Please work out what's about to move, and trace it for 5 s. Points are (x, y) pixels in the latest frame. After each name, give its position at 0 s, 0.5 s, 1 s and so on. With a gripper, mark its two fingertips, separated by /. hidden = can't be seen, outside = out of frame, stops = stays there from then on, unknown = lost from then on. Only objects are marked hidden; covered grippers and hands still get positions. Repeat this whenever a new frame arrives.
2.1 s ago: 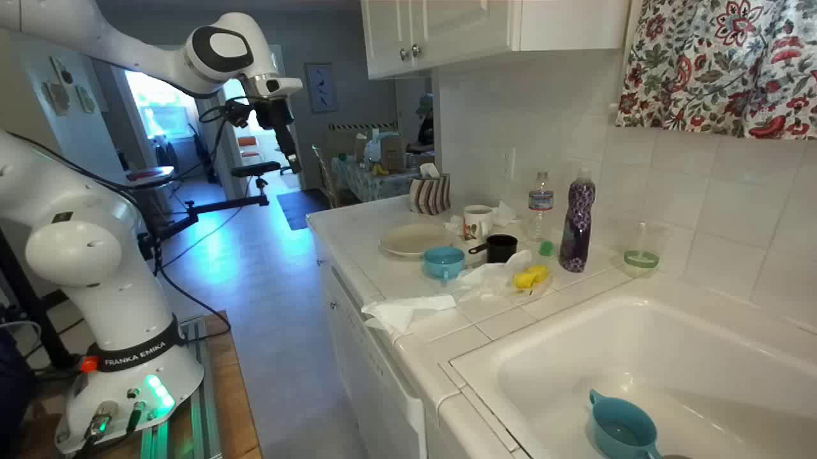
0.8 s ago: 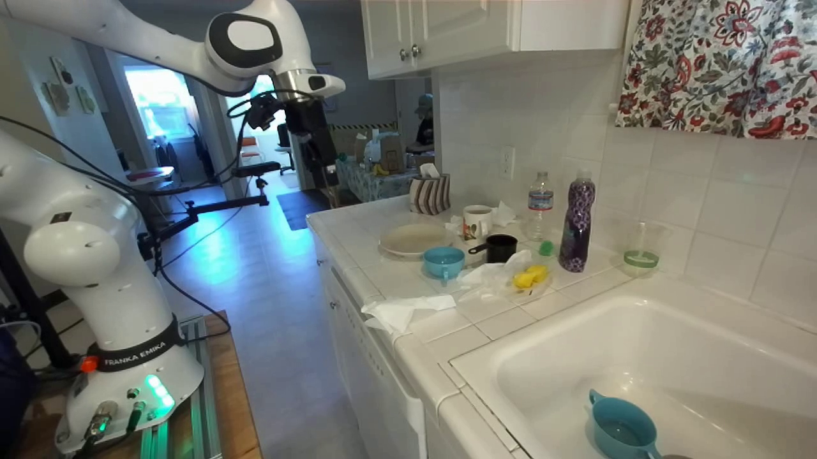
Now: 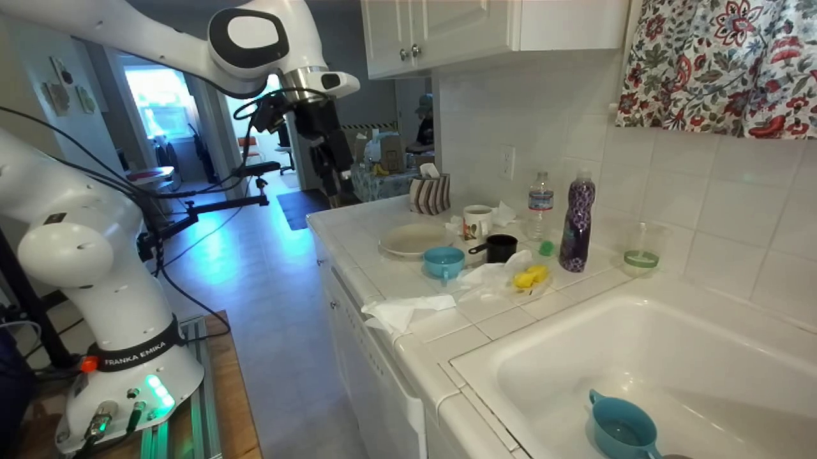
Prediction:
gripper: (350, 191)/(336, 195) (388, 214)/(358, 216) (445, 239)/(400, 246) (461, 235)/(418, 244) (457, 236)/(414, 247) (449, 256)/(409, 265) (459, 270)/(420, 278) (469, 268)/(433, 275) (468, 271)/(434, 277) (457, 275)/(437, 278) (450, 277)/(444, 277)

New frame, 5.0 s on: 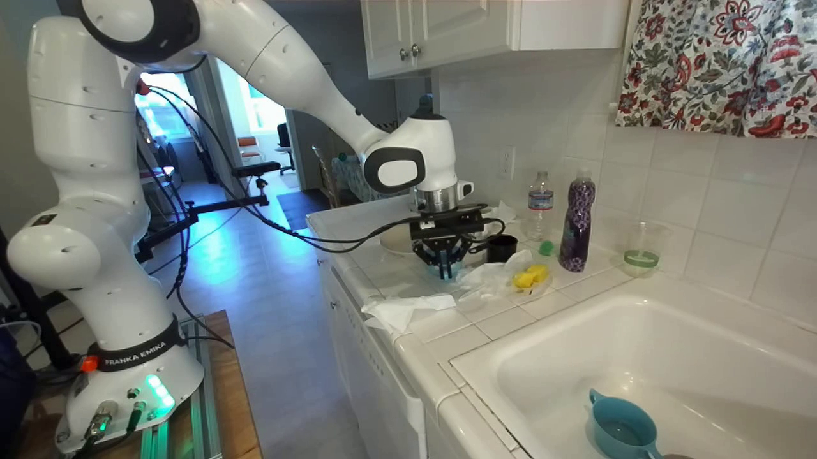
blue plastic measuring cup: (444, 263) (439, 242) (435, 221) (420, 211) (403, 202) (388, 194) (382, 204) (383, 217) stops
gripper: (450, 277)/(444, 277) (449, 268)/(444, 269) (446, 233)/(441, 234) (429, 216)/(425, 217) (408, 199)/(405, 200) (404, 200)/(401, 201) (397, 209)/(394, 211) (398, 220)/(395, 221) (399, 226)/(396, 227) (402, 225)/(395, 229) (421, 209)/(402, 217)

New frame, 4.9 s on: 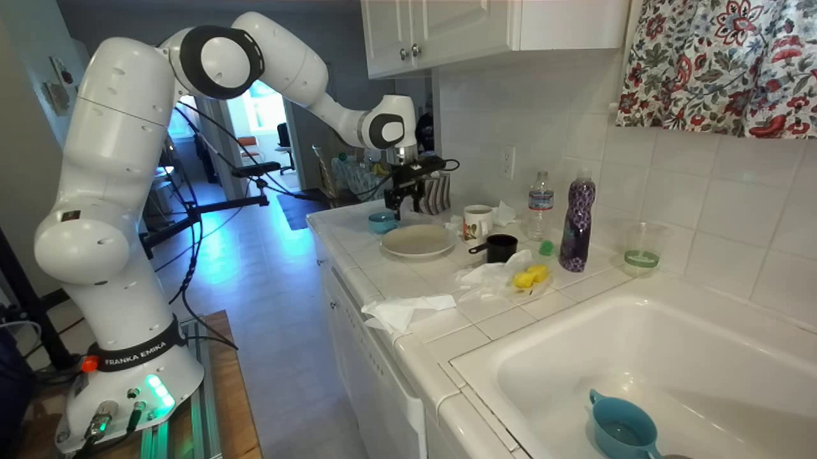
gripper: (417, 212)/(400, 220) (431, 211)/(403, 220) (431, 240)/(394, 243) (425, 248)/(387, 249) (415, 263)/(383, 257) (389, 291)/(367, 277) (385, 290)/(370, 275) (398, 300)/(383, 285) (408, 315)/(392, 298) (406, 316)/(395, 305) (403, 313)/(399, 309)

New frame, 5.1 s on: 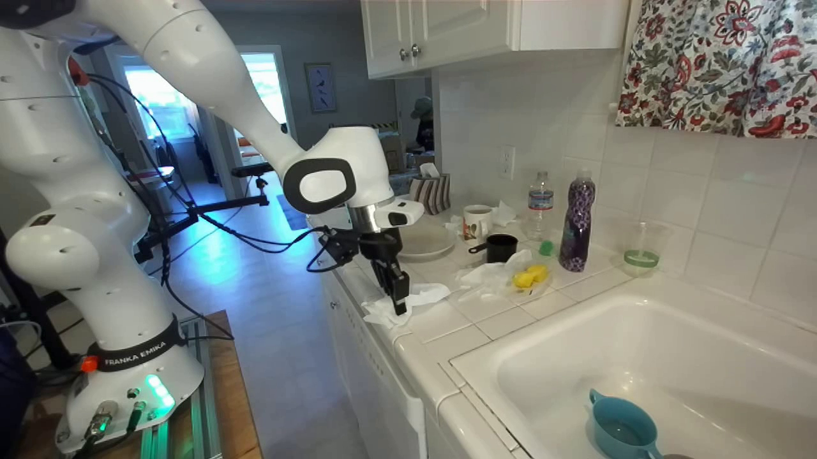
white paper towel: (403, 303) (410, 302) (430, 299) (451, 291) (456, 282) (460, 272) (462, 264) (451, 261) (440, 268) (441, 288) (435, 290)
gripper: (403, 313)/(399, 309) (406, 308)/(405, 308) (428, 305)/(427, 305) (450, 298)/(450, 298) (458, 284)/(457, 284) (458, 272)/(458, 272) (454, 262)/(454, 262) (447, 260)/(446, 260) (430, 270)/(429, 270) (432, 293)/(432, 293) (441, 311)/(441, 311)

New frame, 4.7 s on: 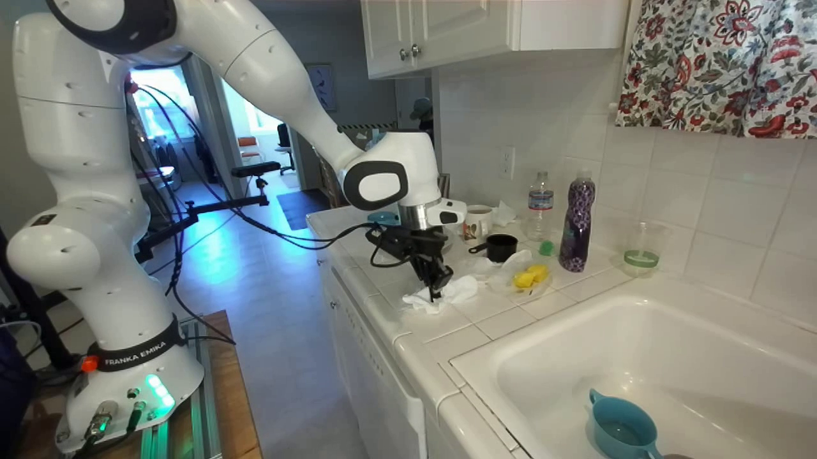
white paper towel: (442, 295) (432, 288) (423, 281) (417, 279) (428, 299) (437, 323) (428, 303) (420, 282) (422, 266) (439, 271) (456, 270)
gripper: (437, 301)/(437, 301) (438, 307)/(437, 307) (416, 283)/(415, 283) (413, 283)/(412, 283) (425, 309)/(425, 309) (432, 341)/(432, 341) (426, 317)/(426, 316) (414, 285)/(414, 285) (413, 269)/(412, 269) (433, 274)/(432, 273) (454, 272)/(454, 272)

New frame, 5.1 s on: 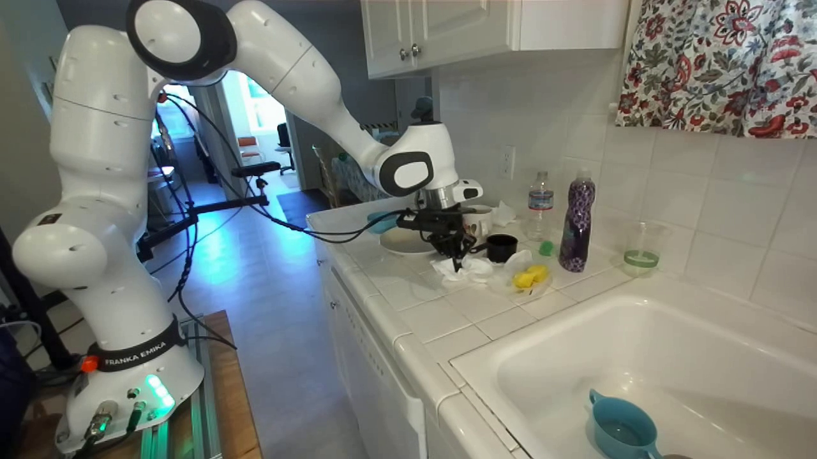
white paper towel: (461, 269) (468, 262) (467, 260) (465, 258) (447, 270) (443, 295) (439, 294) (434, 291) (421, 275) (424, 282) (444, 313)
gripper: (459, 270)/(458, 270) (467, 261)/(467, 261) (468, 255)/(468, 255) (465, 258)/(464, 258) (442, 272)/(442, 272) (437, 296)/(437, 296) (446, 324)/(445, 324) (432, 302)/(432, 302) (410, 278)/(410, 278) (415, 282)/(414, 282) (436, 313)/(436, 313)

